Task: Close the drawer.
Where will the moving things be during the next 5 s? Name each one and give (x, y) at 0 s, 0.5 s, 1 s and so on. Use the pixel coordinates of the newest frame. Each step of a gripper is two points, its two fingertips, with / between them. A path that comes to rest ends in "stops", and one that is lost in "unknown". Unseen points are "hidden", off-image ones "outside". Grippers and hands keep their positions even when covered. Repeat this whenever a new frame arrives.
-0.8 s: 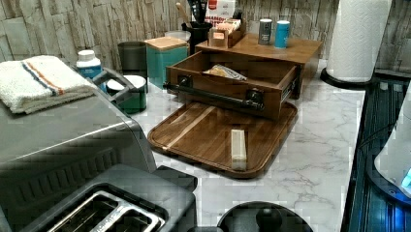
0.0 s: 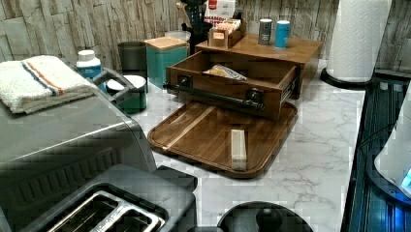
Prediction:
wooden drawer with black handle: (232, 85) (232, 85) (232, 85) (232, 85) (232, 85) (234, 84) (237, 80) (243, 75) (249, 69) stops
black robot gripper: (193, 28)/(196, 26) (192, 62)/(195, 60) (197, 93)/(201, 91) (202, 105)/(206, 103) (211, 120)/(215, 118) (214, 111)/(217, 109) (215, 102)/(218, 100) (222, 92)/(225, 90) (232, 84)/(235, 82) (236, 80)/(239, 79) (236, 80)/(239, 79)

